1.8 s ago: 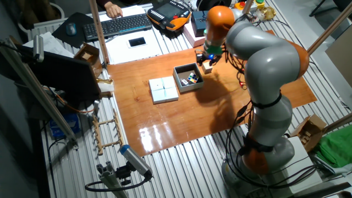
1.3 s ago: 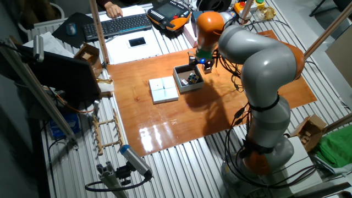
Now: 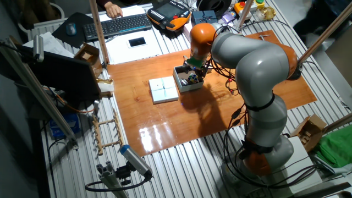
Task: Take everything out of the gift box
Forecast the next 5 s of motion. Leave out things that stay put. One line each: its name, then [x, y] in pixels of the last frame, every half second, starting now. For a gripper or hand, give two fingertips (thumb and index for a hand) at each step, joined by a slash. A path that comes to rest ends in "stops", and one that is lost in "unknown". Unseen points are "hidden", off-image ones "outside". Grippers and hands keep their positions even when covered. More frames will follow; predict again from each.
robot gripper: [187, 74]/[198, 78] [187, 74]/[198, 79] [187, 75]/[197, 80] [188, 76]/[198, 81] [188, 76]/[198, 81] [188, 76]/[198, 81] [189, 76]/[197, 80] [190, 76]/[196, 79] [190, 75]/[197, 79] [191, 74]/[198, 77] [194, 72]/[202, 75]

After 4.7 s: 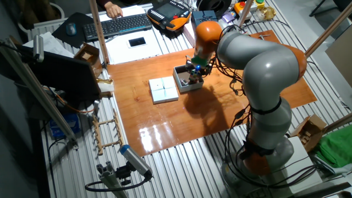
Rubik's cube: [195, 75] [200, 73] [205, 71] [209, 71] [210, 72] [210, 74] [209, 75] stops
robot gripper: [191, 73]/[199, 76] [196, 71]/[204, 74] [201, 69]/[209, 72] [205, 69]/[213, 72] [207, 70]/[213, 73] [207, 71]/[213, 75] [207, 72]/[211, 77] [207, 72]/[211, 77] stops

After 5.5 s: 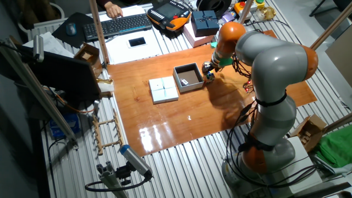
robot gripper: [205, 68]/[210, 76] [203, 65]/[207, 72] [201, 62]/[204, 69] [197, 62]/[199, 70] [192, 65]/[195, 72] [188, 69]/[191, 75] [186, 72]/[189, 78] [185, 73]/[188, 79] [185, 74]/[188, 80] [184, 75]/[187, 81] [183, 77]/[186, 83]

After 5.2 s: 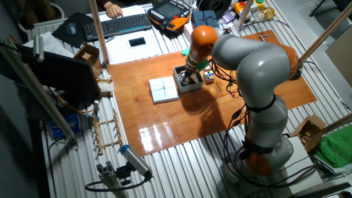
small white box: [184, 83] [184, 83] [184, 83] [184, 83] [184, 83] [184, 83] [186, 82] [188, 79] [190, 76] [196, 69] [203, 65]
robot gripper: [183, 78]/[185, 84] [183, 79]/[186, 85] [183, 80]/[186, 86] [183, 81]/[186, 86] [183, 81]/[186, 86] [183, 82]/[185, 85] [184, 80]/[187, 83] [187, 76]/[189, 80] [189, 73]/[191, 76] [195, 66]/[197, 70] [202, 62]/[204, 66]

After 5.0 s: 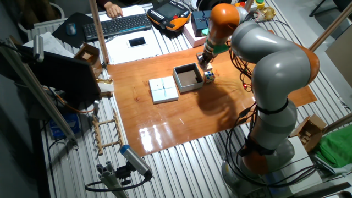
small white box: [203, 65] [208, 66] [211, 66] [212, 67] [213, 70] [217, 70] [221, 70] [220, 71] [219, 72] stops
robot gripper: [202, 62]/[204, 66] [206, 63]/[209, 67] [210, 63]/[212, 67] [211, 63]/[213, 67] [212, 66]/[214, 70] [216, 66]/[219, 70] [220, 67]/[222, 71] [219, 68]/[221, 72] [217, 69]/[220, 73] stops

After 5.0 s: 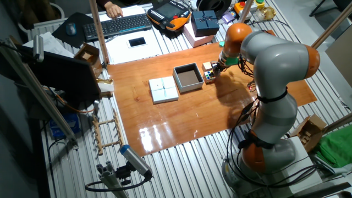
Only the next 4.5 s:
robot gripper: [216, 70]/[218, 74] [215, 68]/[218, 75] [215, 65]/[219, 72] [217, 61]/[220, 68] [214, 57]/[220, 63] [213, 56]/[220, 61] [211, 57]/[220, 61] stops
human hand: [122, 14]/[115, 17] [122, 14]/[115, 17] [122, 14]/[115, 17] [122, 14]/[115, 17] [122, 14]/[115, 17] [122, 14]/[115, 17] [122, 14]/[115, 17] [122, 14]/[116, 17] [128, 11]/[124, 16] [132, 9]/[130, 15]

